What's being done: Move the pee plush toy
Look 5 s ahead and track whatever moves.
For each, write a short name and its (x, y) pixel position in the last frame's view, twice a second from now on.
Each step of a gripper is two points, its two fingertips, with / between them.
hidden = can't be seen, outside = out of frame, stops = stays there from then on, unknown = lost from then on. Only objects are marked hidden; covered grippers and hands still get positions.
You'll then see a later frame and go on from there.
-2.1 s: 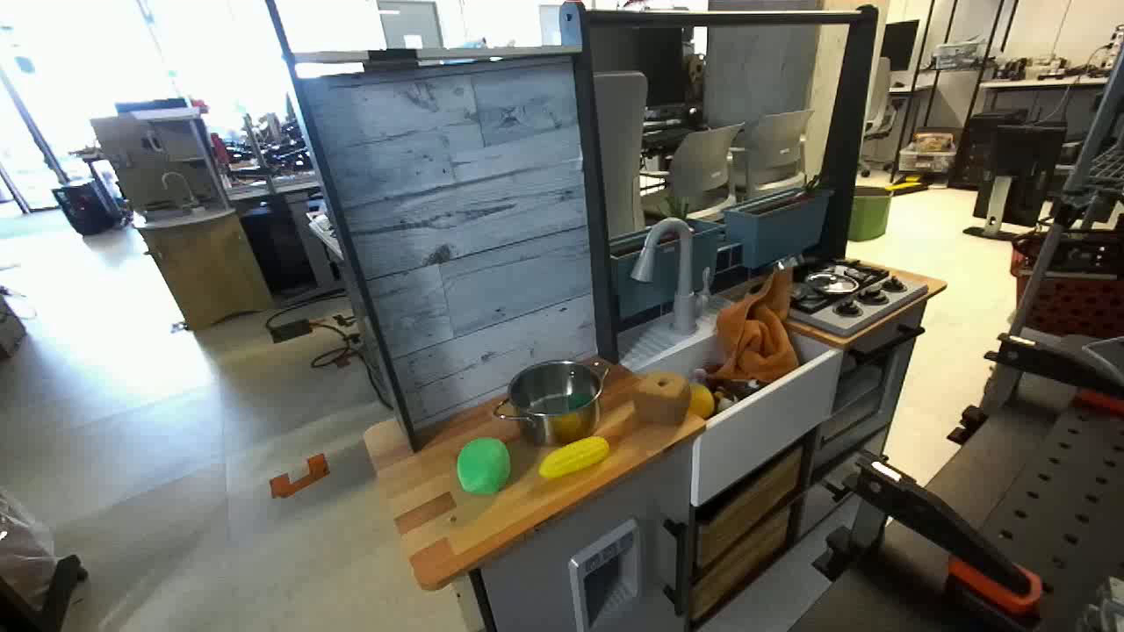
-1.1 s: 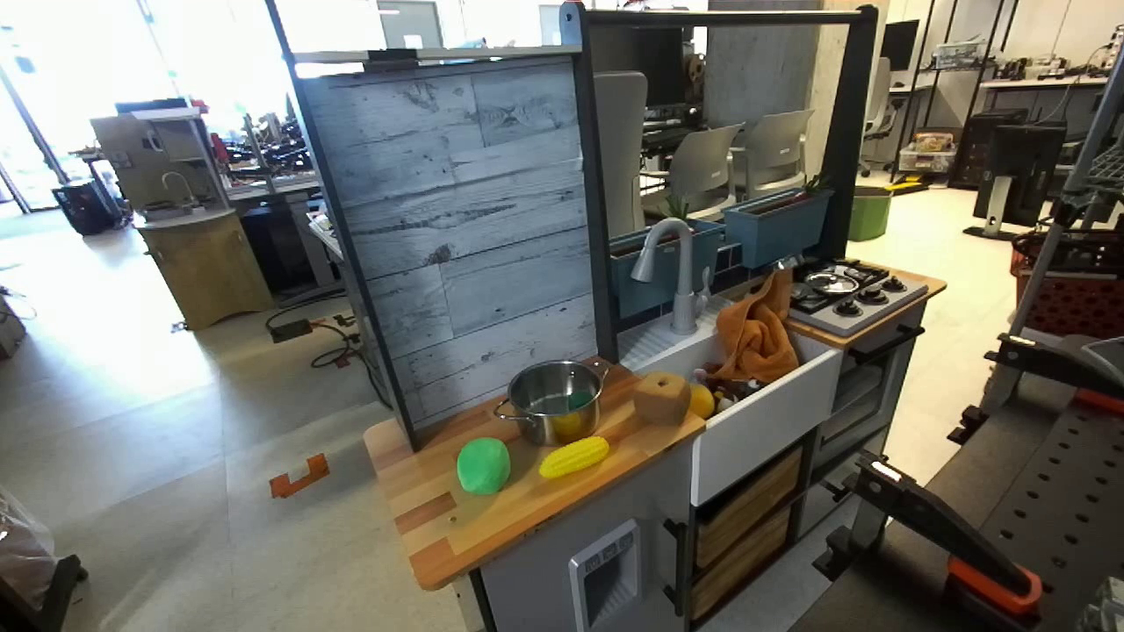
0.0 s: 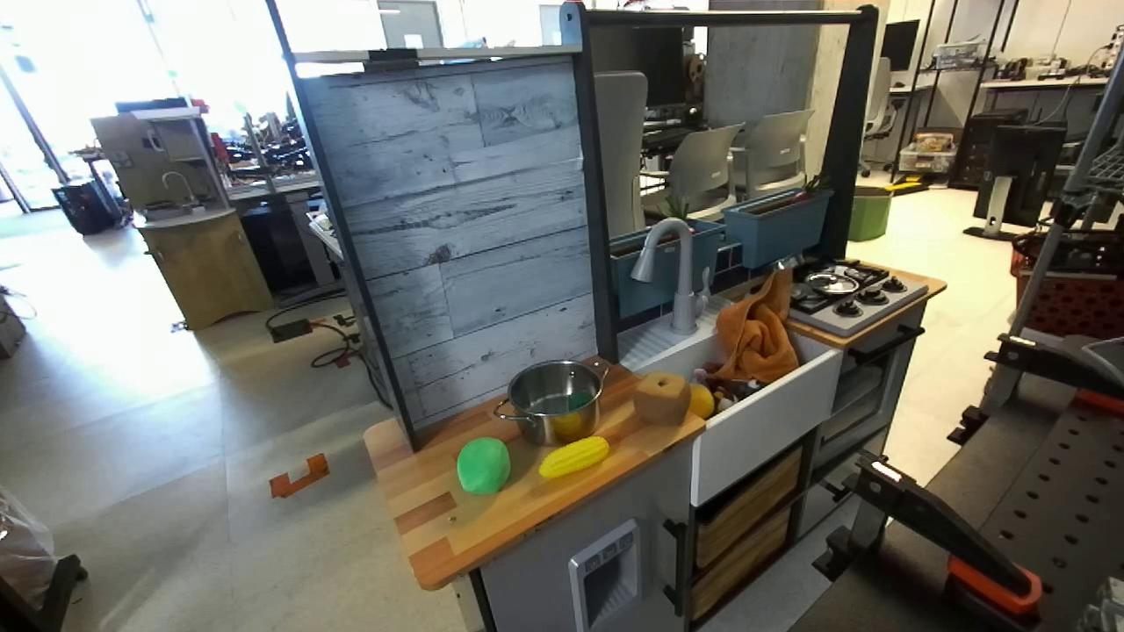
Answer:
green plush pea toy: (483, 465) (483, 465) (483, 465) (483, 465) (483, 465) (483, 465) (483, 465) (483, 465) (483, 465) (475, 458) (465, 450)
gripper: outside outside/(789, 4) (606, 120)/(560, 172) (553, 229)/(518, 275) (507, 349)/(477, 411) (519, 362)/(492, 416) (525, 403)/(502, 458) (504, 414)/(482, 472) (511, 425)/(493, 480) (507, 444)/(499, 467) (502, 452)/(502, 452)

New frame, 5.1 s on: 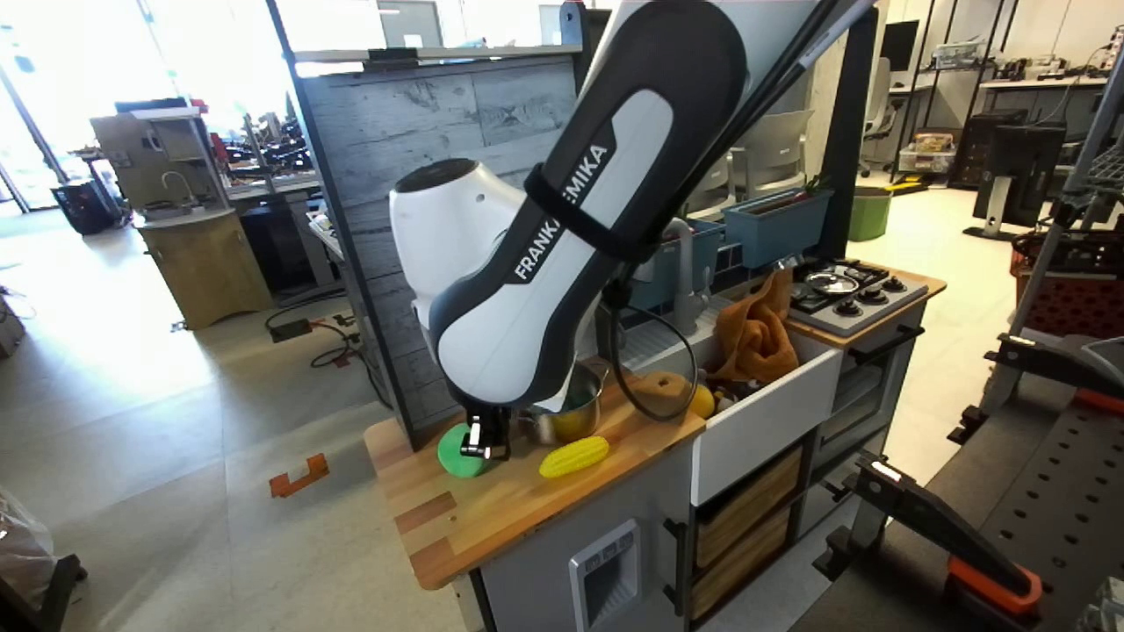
green plush pea toy: (464, 449) (466, 449) (467, 449) (466, 450) (464, 452) (462, 437) (462, 403) (489, 340) (549, 313) (603, 327) (624, 338)
gripper: (502, 452)/(502, 452) (505, 440)/(498, 465) (505, 427)/(488, 482) (503, 437)/(486, 496) (479, 427)/(466, 484) (481, 437)/(476, 461) (474, 404)/(470, 420) (497, 333)/(490, 347) (560, 312)/(552, 325) (616, 328)/(608, 340) (636, 340)/(628, 353)

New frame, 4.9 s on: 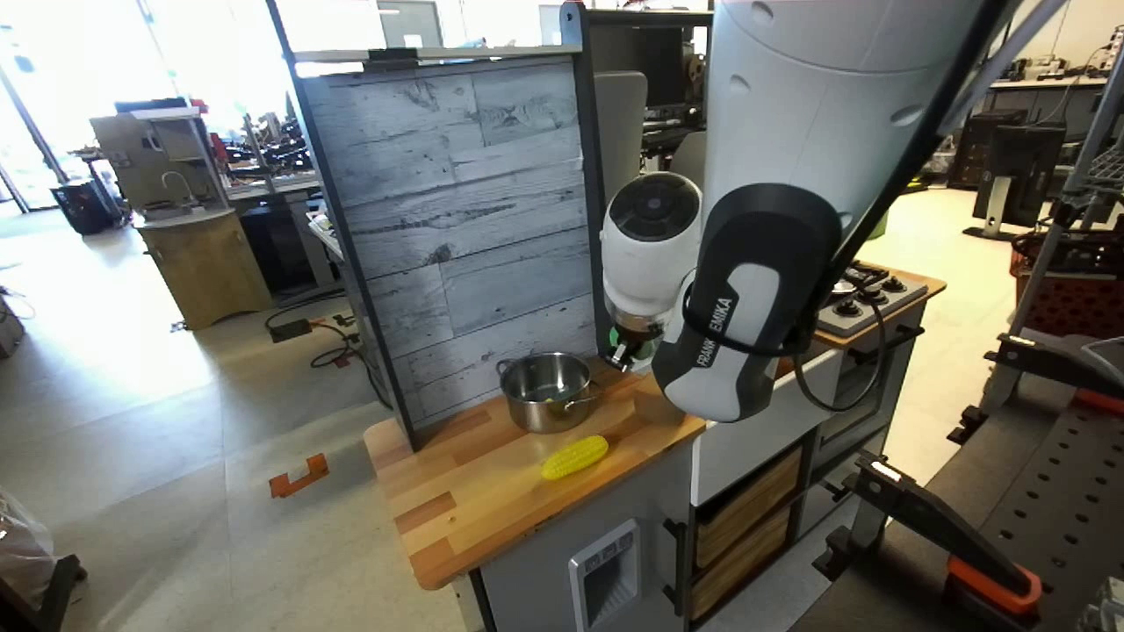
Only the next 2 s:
green plush pea toy: (627, 337) (604, 347) (606, 355) (601, 365) (601, 367)
small steel pot: (548, 390) (540, 391) (536, 391) (529, 393) (520, 399)
gripper: (637, 338)/(629, 351) (611, 351)/(604, 363) (611, 362)/(604, 373) (613, 361)/(599, 381) (615, 354)/(588, 392)

